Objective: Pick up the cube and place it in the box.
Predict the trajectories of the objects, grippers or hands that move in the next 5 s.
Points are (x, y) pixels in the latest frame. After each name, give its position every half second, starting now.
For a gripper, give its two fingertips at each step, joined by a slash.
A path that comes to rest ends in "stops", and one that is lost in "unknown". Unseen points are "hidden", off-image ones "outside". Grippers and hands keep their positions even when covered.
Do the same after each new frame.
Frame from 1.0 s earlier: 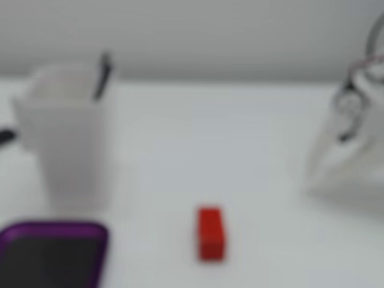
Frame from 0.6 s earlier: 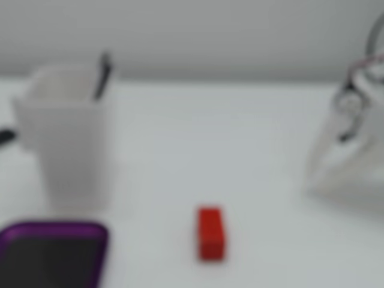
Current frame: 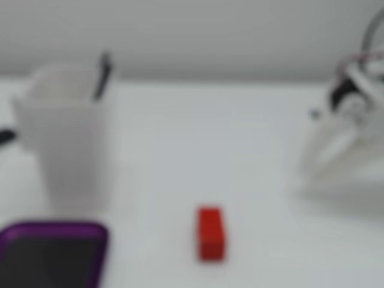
red cube: (211, 233) (211, 233) (211, 233) (211, 233) (212, 233) (222, 231) (176, 207) (109, 175) (88, 187) (82, 215) (73, 242)
white robot gripper: (302, 175)/(308, 184) (281, 150)/(310, 158) (212, 179)/(255, 184) (172, 196)/(236, 203) (184, 225)/(247, 229) (199, 231)/(243, 231) (151, 205)/(196, 212) (81, 166)/(134, 184) (59, 180)/(112, 196) (54, 212)/(105, 222) (51, 239)/(100, 244)

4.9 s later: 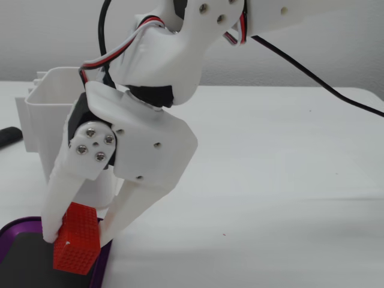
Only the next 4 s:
red cube: (77, 239) (48, 259) (30, 271) stops
white robot gripper: (50, 239)/(100, 244) (56, 239)/(104, 245) (88, 184)/(135, 194) (151, 114)/(196, 130) (206, 145)/(241, 165) (260, 177)/(286, 199) (280, 182)/(301, 201) (299, 194)/(306, 204) (299, 194)/(306, 204)

